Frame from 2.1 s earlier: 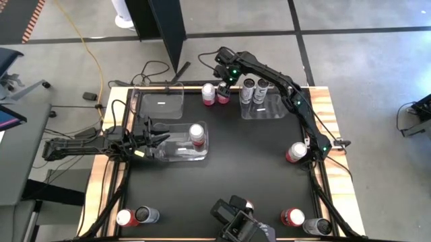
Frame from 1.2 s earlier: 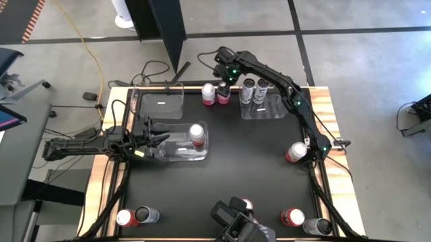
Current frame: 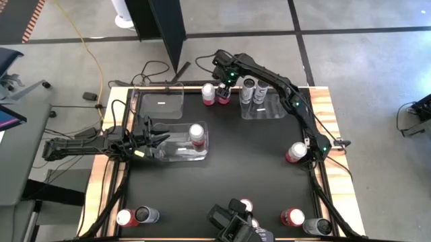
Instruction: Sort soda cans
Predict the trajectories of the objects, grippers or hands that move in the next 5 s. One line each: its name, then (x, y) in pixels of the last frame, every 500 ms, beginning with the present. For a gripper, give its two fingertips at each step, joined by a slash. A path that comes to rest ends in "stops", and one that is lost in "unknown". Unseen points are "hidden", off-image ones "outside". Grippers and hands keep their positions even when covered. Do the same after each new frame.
red and white soda can: (224, 93) (224, 95) (222, 101) (218, 113) (216, 118) (215, 121) (214, 121) (213, 120) (207, 126) (198, 140) (197, 146)
robot's right gripper: (220, 95)/(226, 85) (221, 97)/(225, 87) (221, 105)/(224, 94) (216, 118)/(218, 107) (214, 127)/(216, 113) (215, 129)/(216, 116) (215, 129)/(216, 119) (216, 125)/(217, 113) (212, 127)/(212, 113) (200, 147)/(197, 132) (198, 151)/(194, 137)

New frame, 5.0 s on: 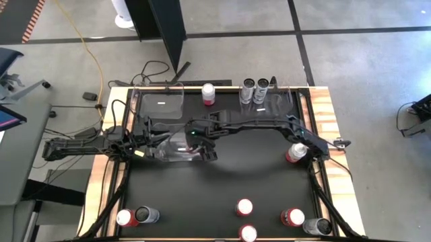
robot's left gripper: (169, 131)/(170, 135) (170, 132)/(171, 137) (176, 137)/(176, 144) (186, 143)/(186, 150) (191, 147)/(191, 147) (193, 150)/(193, 150) (197, 151)/(197, 151) (198, 151)/(198, 151) (197, 151)/(197, 151) (197, 151)/(197, 151) (194, 148)/(194, 151)
robot's right gripper: (198, 151)/(194, 137) (201, 154)/(198, 141) (202, 152)/(199, 140) (202, 152)/(199, 140) (202, 152)/(199, 140) (202, 154)/(199, 140) (201, 158)/(198, 142) (203, 158)/(200, 142) (203, 155)/(200, 138) (200, 148)/(196, 131) (200, 117)/(201, 101)

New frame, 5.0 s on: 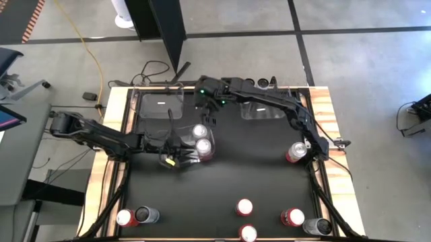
robot's left gripper: (194, 148)/(194, 151) (186, 124)/(188, 132) (186, 92)/(191, 100) (193, 82)/(197, 89) (201, 84)/(202, 97) (205, 79)/(209, 91) (209, 82)/(214, 93) (211, 85)/(216, 96) (212, 91)/(216, 100) (212, 93)/(215, 102) (210, 81)/(212, 92)
robot's right gripper: (200, 117)/(201, 101) (201, 114)/(203, 98) (205, 126)/(205, 107) (223, 140)/(225, 122) (240, 152)/(244, 135) (241, 157)/(245, 140) stops

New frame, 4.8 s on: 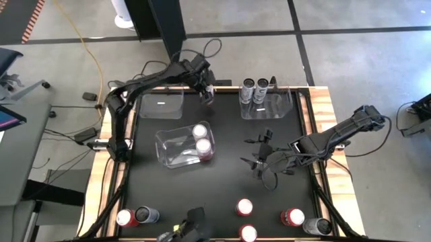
red and white soda can: (207, 93) (191, 95) (182, 128) (184, 137) (187, 137) (190, 137) (189, 136) stops
robot's left gripper: (211, 87)/(214, 97) (193, 86)/(196, 99) (185, 118)/(188, 131) (187, 127)/(190, 139) (190, 128)/(193, 139) (194, 128)/(196, 140) (193, 125)/(196, 138) (192, 124)/(196, 138) (190, 120)/(194, 135) (181, 111)/(186, 126) (178, 119)/(181, 135)

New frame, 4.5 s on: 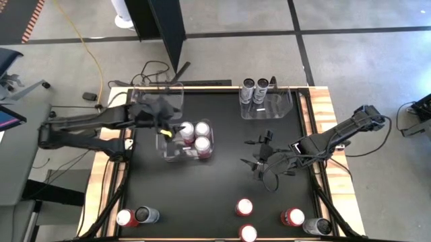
robot's left gripper: (181, 111)/(186, 126) (178, 119)/(181, 135) (191, 127)/(192, 144) (194, 134)/(194, 151) stops
robot's right gripper: (240, 160)/(245, 143) (242, 159)/(246, 143) (264, 144)/(276, 134) (283, 151)/(298, 149) (288, 152)/(304, 154) (287, 151)/(303, 153) (283, 154)/(299, 154) (280, 150)/(296, 147) (280, 148)/(295, 144) (283, 151)/(295, 143) (278, 141)/(286, 126)

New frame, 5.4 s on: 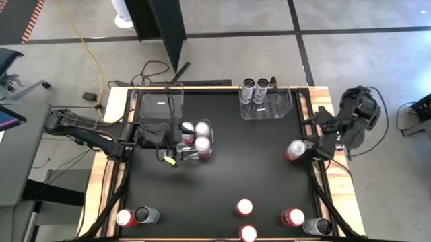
robot's left gripper: (197, 134)/(198, 151) (195, 126)/(200, 141) (194, 120)/(200, 134) (198, 122)/(206, 135) (201, 123)/(208, 136) (201, 123)/(208, 138) (202, 125)/(208, 140) stops
robot's right gripper: (299, 138)/(300, 124) (310, 148)/(306, 134) (310, 158)/(304, 140) (309, 157)/(304, 139) (306, 158)/(304, 139) (298, 154)/(301, 137) (292, 155)/(296, 139) (290, 155)/(296, 141) (291, 159)/(296, 145) (292, 158)/(296, 148) (285, 152)/(288, 141)

